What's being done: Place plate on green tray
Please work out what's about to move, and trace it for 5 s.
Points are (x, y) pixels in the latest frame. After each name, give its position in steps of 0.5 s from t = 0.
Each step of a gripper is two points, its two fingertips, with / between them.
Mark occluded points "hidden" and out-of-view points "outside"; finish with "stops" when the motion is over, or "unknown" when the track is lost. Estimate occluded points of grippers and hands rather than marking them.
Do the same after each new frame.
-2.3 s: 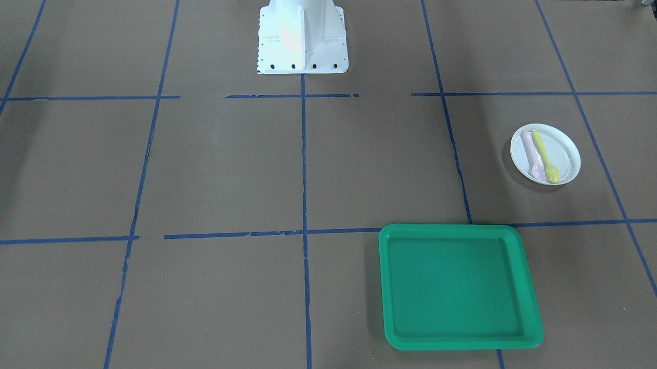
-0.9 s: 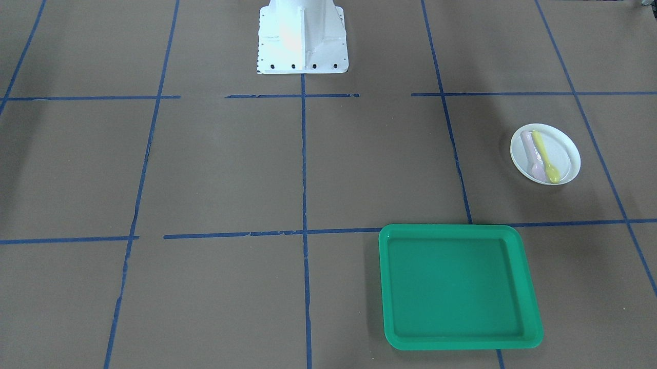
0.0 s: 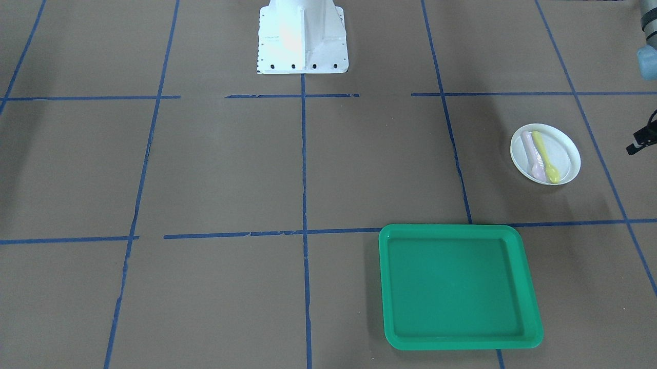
white plate: (545, 155) (545, 155) (544, 155) (541, 154) (539, 153) (536, 154) (538, 153) (542, 150) (544, 166) (539, 198) (526, 233)
yellow spoon: (546, 158) (546, 158) (545, 158) (542, 157) (540, 157) (537, 158) (539, 157) (542, 153) (543, 169) (537, 200) (525, 235)
pink spoon: (533, 156) (533, 156) (532, 156) (530, 155) (527, 155) (526, 157) (529, 159) (532, 157) (533, 174) (527, 206) (515, 240)
robot's left gripper: outside/(628, 152) (608, 161)/(579, 157) (584, 163)/(555, 158) (575, 167)/(553, 163) (573, 166)/(554, 163) (564, 164)/(561, 163) (564, 161)/(562, 160) (568, 149)/(567, 149) (579, 158)/(578, 158) (574, 203)/(573, 203) (566, 234)/(565, 233)

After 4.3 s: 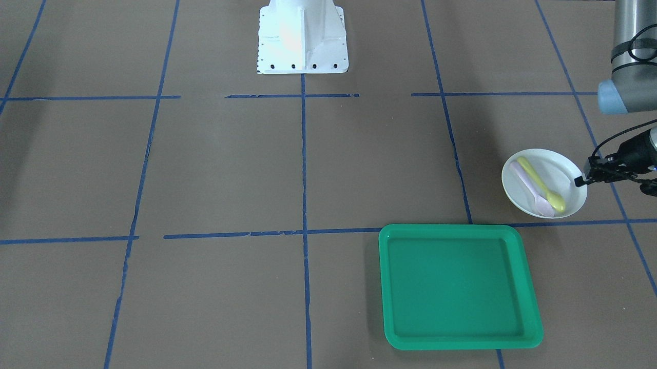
white plate: (544, 183) (532, 218) (519, 252) (497, 261) (475, 269) (466, 279) (463, 284) stops
yellow spoon: (542, 186) (530, 220) (518, 254) (496, 263) (473, 272) (466, 281) (463, 284) stops
pink spoon: (533, 191) (520, 226) (508, 260) (485, 269) (462, 277) (455, 287) (452, 292) stops
robot's left gripper: (577, 182)/(577, 182) (570, 223)/(569, 222) (556, 251)/(555, 251) (523, 264)/(522, 264) (507, 270)/(507, 270) (504, 278)/(503, 278) (500, 281)/(498, 280) (510, 279)/(492, 276) (544, 231)/(516, 225) (581, 152)/(559, 146) (602, 120)/(578, 114)

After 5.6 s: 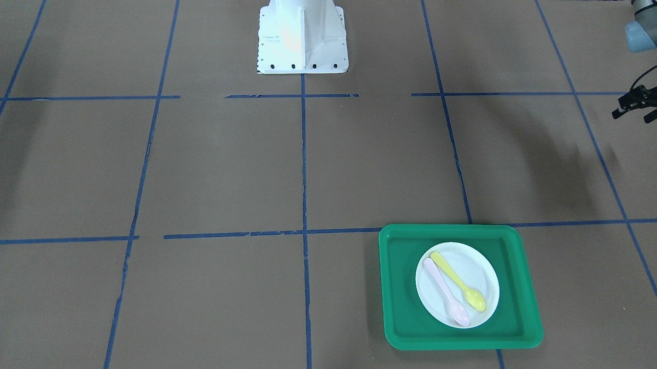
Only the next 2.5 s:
robot's left gripper: (644, 121)/(615, 117) outside/(655, 128) outside outside stops

